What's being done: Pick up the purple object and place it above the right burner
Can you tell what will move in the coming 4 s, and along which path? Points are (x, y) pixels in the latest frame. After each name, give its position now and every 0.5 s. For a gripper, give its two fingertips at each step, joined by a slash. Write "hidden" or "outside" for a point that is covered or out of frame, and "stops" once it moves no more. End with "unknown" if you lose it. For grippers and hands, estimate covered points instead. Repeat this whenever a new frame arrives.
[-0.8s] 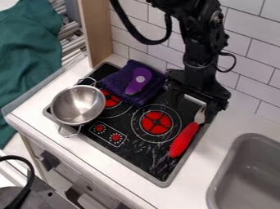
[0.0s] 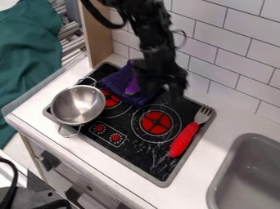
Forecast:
purple toy eggplant: (139, 81) (139, 81) (138, 81) (138, 81) (136, 80) (136, 80) (144, 86) (154, 94) (164, 101)
black robot gripper: (147, 92)/(175, 103) (131, 76)/(157, 85) (122, 70)/(147, 77) (124, 79)/(148, 86) (125, 81)/(148, 87) (126, 81)/(147, 86) (134, 86)/(156, 93) (143, 93)/(167, 101) (153, 99)/(178, 110)

